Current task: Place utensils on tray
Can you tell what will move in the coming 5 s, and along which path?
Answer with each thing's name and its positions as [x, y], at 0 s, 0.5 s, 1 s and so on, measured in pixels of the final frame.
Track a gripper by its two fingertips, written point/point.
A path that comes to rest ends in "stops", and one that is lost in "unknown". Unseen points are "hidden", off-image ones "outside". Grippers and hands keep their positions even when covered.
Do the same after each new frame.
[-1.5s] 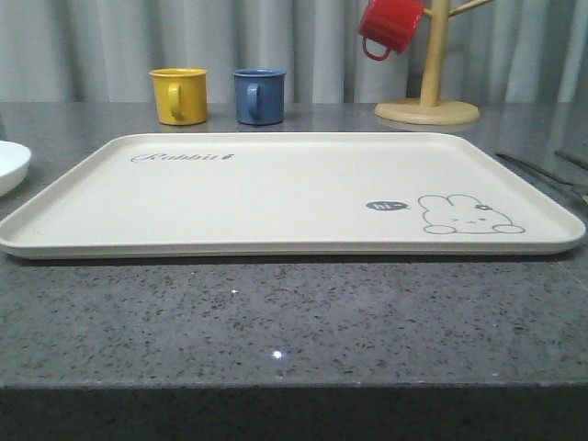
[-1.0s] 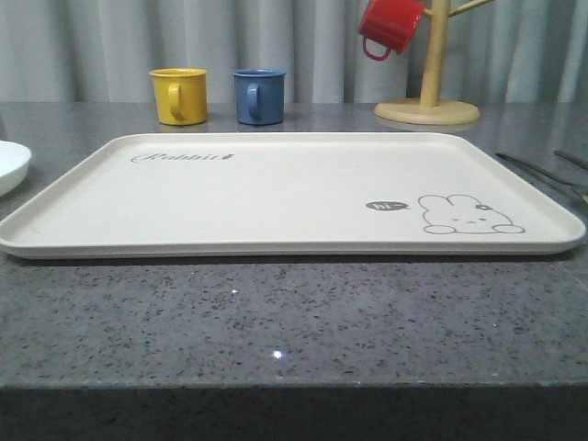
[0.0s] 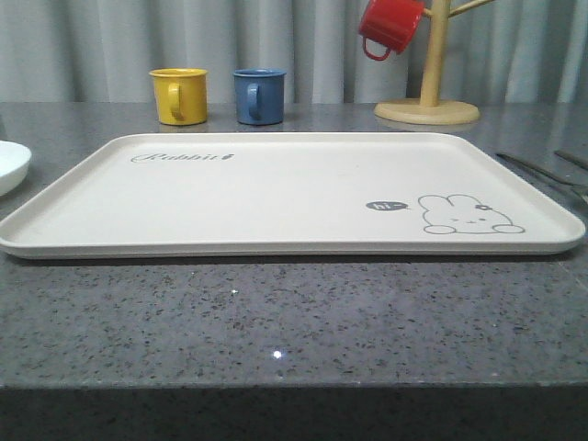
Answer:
white plate: [13, 166] [13, 166] [13, 166] [13, 166] [13, 166] [13, 166] [13, 166] [12, 166] [8, 163] [32, 42] [163, 85]
robot's left gripper: outside outside outside outside outside outside outside outside outside [4, 17]/[5, 18] [236, 50]/[237, 51]

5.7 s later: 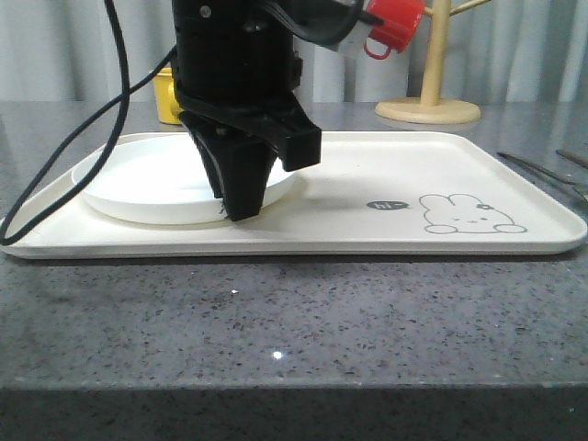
metal fork: [554, 177] [554, 177] [554, 177] [554, 177] [554, 177] [554, 177] [554, 177] [554, 177] [554, 177] [554, 177] [554, 153]
robot's left gripper: [240, 191]/[243, 195] [257, 108]/[275, 120] outside outside outside outside stops
robot's right gripper: outside outside outside outside outside outside outside outside outside [567, 133]/outside [551, 179]/[584, 178]

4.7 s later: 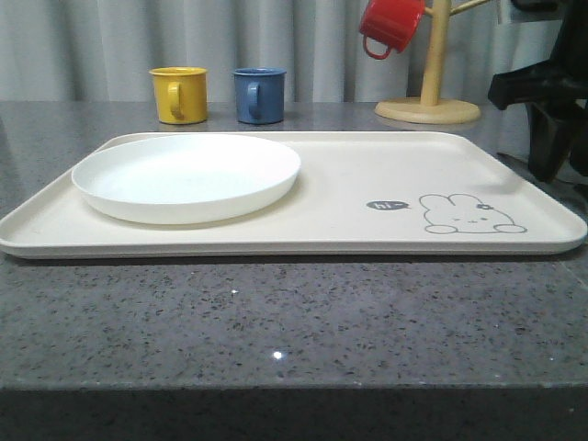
metal fork: [554, 177] [554, 135] [552, 92] [417, 125] [343, 177] [341, 191] stops
pair of metal chopsticks: [573, 159] [573, 159] [573, 159] [573, 159] [573, 159] [573, 159] [573, 159] [573, 159] [573, 159] [576, 157] [585, 83]
robot's right gripper: [552, 165]/outside [563, 178]/[571, 178] [581, 99]/outside [357, 102]/[365, 102] [336, 166]/[343, 167] [324, 165]/[357, 167] [435, 43]/[474, 45] outside outside outside outside

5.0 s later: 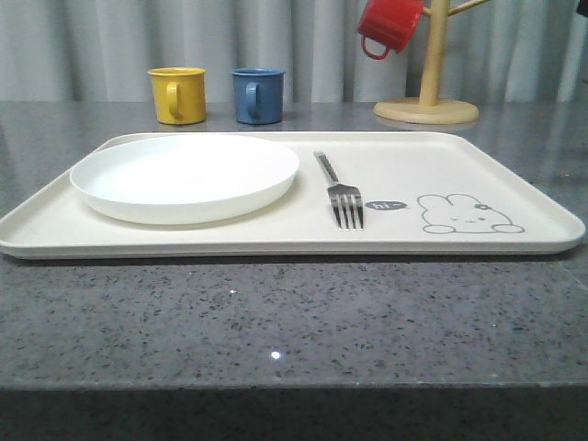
pair of metal chopsticks: [585, 81] [460, 147] [411, 185] [408, 188] stops
metal spoon: hidden hidden hidden hidden hidden hidden hidden hidden [535, 101] [489, 187] [489, 190]
robot's right gripper: outside [467, 127]/[485, 128] [407, 171]/[423, 173] [401, 126]/[450, 130] outside outside outside outside [518, 75]/[527, 76] [468, 166]/[477, 167] [447, 155]/[488, 158]

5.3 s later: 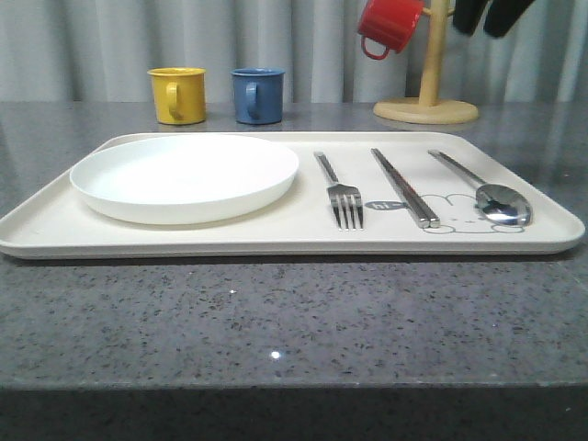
robot's right gripper: [464, 30]/[501, 34] outside outside outside outside outside outside outside outside outside outside

